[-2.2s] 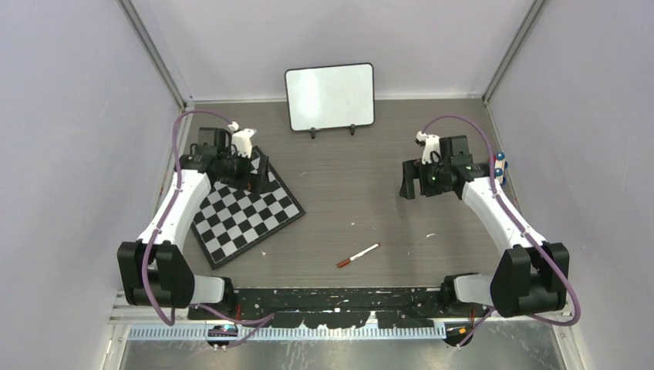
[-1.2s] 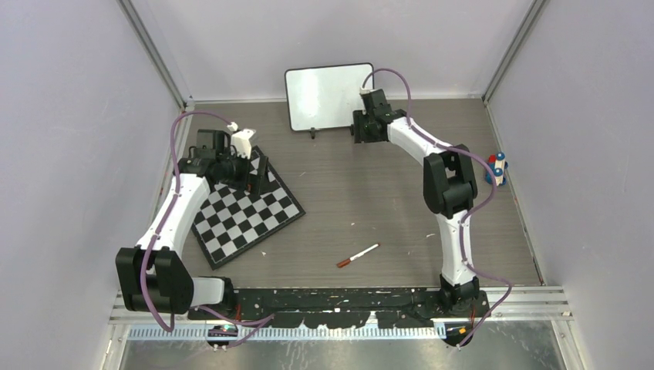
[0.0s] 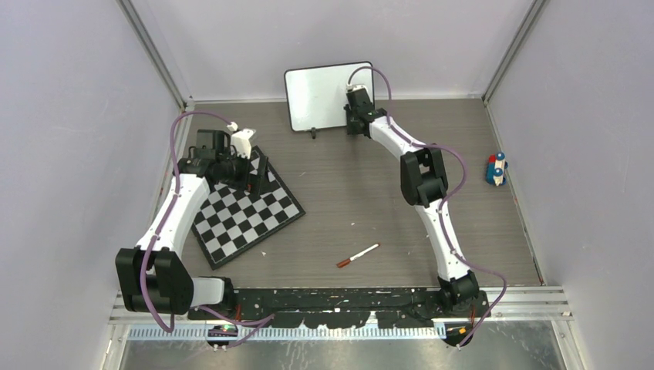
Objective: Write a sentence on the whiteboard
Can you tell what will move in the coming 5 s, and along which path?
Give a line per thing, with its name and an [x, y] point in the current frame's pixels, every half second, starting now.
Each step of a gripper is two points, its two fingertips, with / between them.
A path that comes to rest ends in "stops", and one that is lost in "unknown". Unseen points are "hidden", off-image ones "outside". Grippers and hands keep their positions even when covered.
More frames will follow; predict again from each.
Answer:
small whiteboard: [330, 96] [335, 107] [346, 139] [346, 166] [339, 185] [337, 198] [339, 206] stops
white marker pen: [359, 256] [359, 256] [359, 256] [359, 256] [359, 256] [359, 256] [359, 256] [359, 256] [359, 256] [358, 251] [357, 241]
red marker cap: [343, 263] [343, 263] [343, 263] [343, 263] [343, 263] [343, 263] [343, 263] [343, 263] [343, 263] [342, 255] [340, 239]
robot's left gripper: [247, 181]/[271, 188] [247, 181]/[271, 188] [246, 181]/[271, 188] [241, 178]/[267, 186] [236, 176]/[263, 185] [235, 175]/[263, 183] [237, 176]/[264, 184] [242, 177]/[268, 185] [244, 178]/[269, 186] [246, 176]/[270, 184] [274, 175]/[290, 196]
robot's right gripper: [351, 129]/[356, 129] [359, 140]/[361, 140] [376, 174]/[379, 173] [379, 198]/[383, 196] [378, 213]/[381, 211] [376, 218]/[379, 216] [373, 235]/[385, 222] [373, 249]/[376, 232] [372, 257]/[371, 242] [375, 255]/[375, 254] [375, 242]/[375, 241]

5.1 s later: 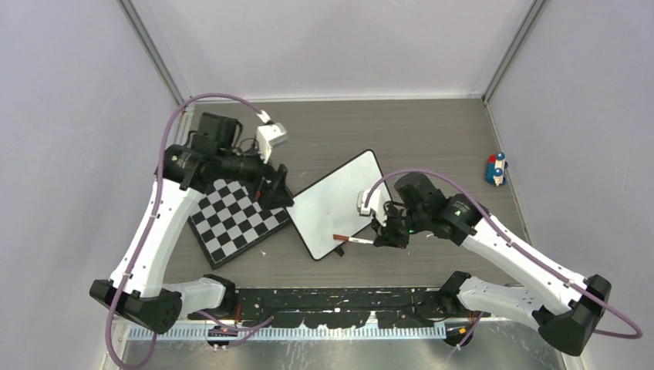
white marker pen: [357, 240] [360, 235] [358, 238] [352, 226] [348, 207] [346, 193] [353, 188] [354, 189] [353, 193] [353, 197] [353, 199]
red marker cap: [340, 237] [343, 230] [340, 233] [333, 225] [328, 210] [325, 198] [333, 192] [332, 194] [331, 197] stops
robot's left gripper: [278, 178]/[293, 201] [315, 207]/[319, 233] [333, 237]/[332, 247] [329, 233]/[329, 236] [326, 217]/[326, 220] [324, 204]/[325, 207] [334, 199]/[335, 202] [333, 201]/[334, 205] [332, 203]/[333, 207] [333, 206]/[334, 210] [333, 209]/[334, 213]
robot's right gripper: [376, 241]/[376, 240] [371, 236]/[371, 236] [369, 238]/[369, 237] [365, 237]/[369, 222] [352, 196]/[355, 190] [347, 191]/[350, 190] [346, 201]/[349, 199] [345, 200]/[347, 199] [344, 197]/[345, 197] [343, 197]/[345, 197] [346, 203]/[346, 202]

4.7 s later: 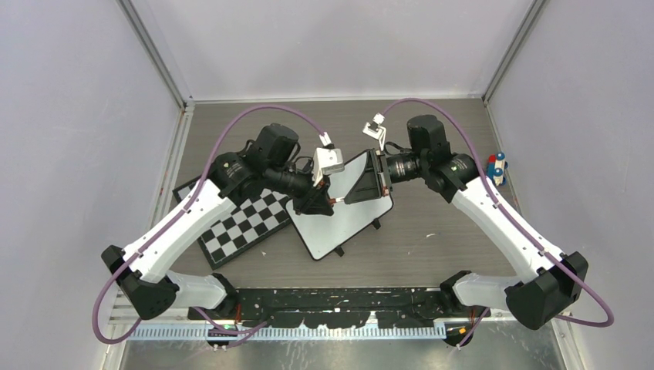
white marker pen: [354, 198] [352, 199] [350, 200] [352, 199] [358, 189] [370, 182] [376, 183] [380, 184] [382, 187] [404, 181] [430, 171]
red marker cap: [332, 200] [332, 202] [332, 203] [335, 202] [323, 197] [295, 213] [272, 237] [261, 252] hidden hidden hidden
robot's left gripper: [333, 208]/[334, 211] [328, 196]/[333, 215] [323, 193]/[327, 209] [328, 198]/[330, 205] [321, 199]/[321, 200] [265, 182]/[266, 183] [249, 230]/[250, 231] [257, 252]/[257, 253] [261, 249]/[259, 257] [281, 228]/[274, 250] [345, 248]/[331, 260]
robot's right gripper: [345, 201]/[346, 200] [346, 201]/[347, 201] [351, 201]/[351, 201] [352, 202]/[352, 201] [359, 191]/[359, 191] [382, 178]/[383, 177] [383, 182]/[383, 182] [382, 185]/[383, 184] [384, 188]/[385, 188] [409, 177]/[410, 177] [428, 172]/[430, 172]

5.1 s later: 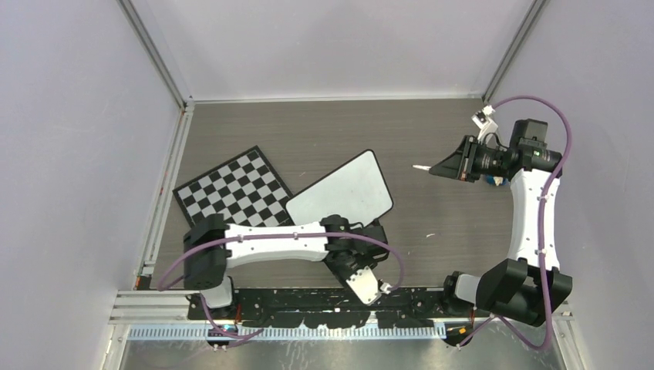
small whiteboard: [339, 205] [340, 205] [344, 203] [364, 188] [373, 179] stops
white marker pen: [434, 170] [435, 167] [434, 165] [435, 165] [437, 162] [439, 155] [428, 162] [399, 187] [391, 179] [383, 167] [379, 163]
robot's left gripper: [348, 249]/[335, 259] [348, 252]/[338, 260] [341, 251]/[337, 253] [362, 235]/[359, 237] [378, 218]/[359, 229] [379, 220]/[361, 248] [306, 149]/[324, 175] [277, 168]/[297, 171] [308, 172]/[318, 174] [333, 162]/[337, 163] [343, 164]/[343, 164]
robot's right gripper: [431, 171]/[433, 171] [433, 166]/[434, 166] [432, 166]/[434, 166] [433, 165]/[435, 166] [434, 164]/[435, 165] [441, 153]/[442, 154] [416, 157]/[418, 157] [395, 189]/[397, 188] [384, 187]/[386, 185] [376, 173]/[379, 171] [374, 162]/[377, 161]

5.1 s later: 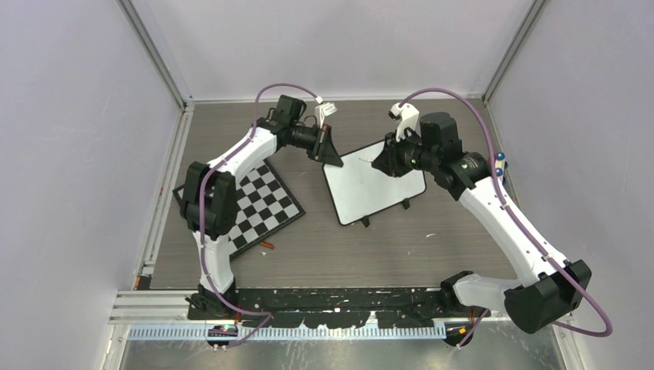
small whiteboard: [374, 178] [376, 181] [382, 190] stops
white marker pen: [379, 164] [378, 183] [373, 184] [371, 185] [369, 185] [368, 186] [369, 184] [371, 178] [370, 177] [367, 177] [364, 179]
robot's left gripper: [343, 164]/[343, 165] [343, 168]/[344, 168] [348, 177]/[348, 177] [338, 179]/[342, 180] stops
robot's right gripper: [374, 164]/[377, 162] [373, 185]/[376, 183] [371, 184]/[374, 183] [373, 190]/[375, 188] [368, 189]/[371, 187] [363, 187]/[365, 185] [367, 183]/[369, 181] [366, 180]/[369, 178] [365, 176]/[367, 174] [362, 175]/[365, 173] [358, 178]/[361, 176]

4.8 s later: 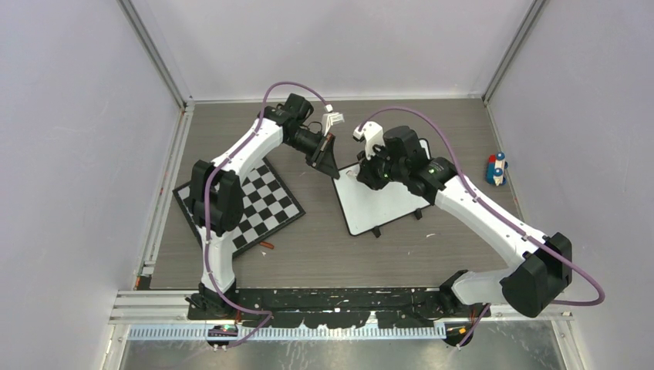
white marker pen: [365, 177] [363, 183] [368, 190] [370, 185] [366, 186] [366, 186] [369, 183] [370, 187] [374, 183] [375, 179] [374, 176]
robot's right gripper: [360, 177]/[362, 175] [358, 183]/[360, 181] [364, 191]/[366, 188] [365, 186]/[368, 184] [362, 186]/[364, 184] [363, 186]/[365, 183] [366, 183]/[369, 181] [367, 188]/[369, 186] [370, 191]/[372, 189] [371, 180]/[374, 178] [371, 178]/[373, 175]

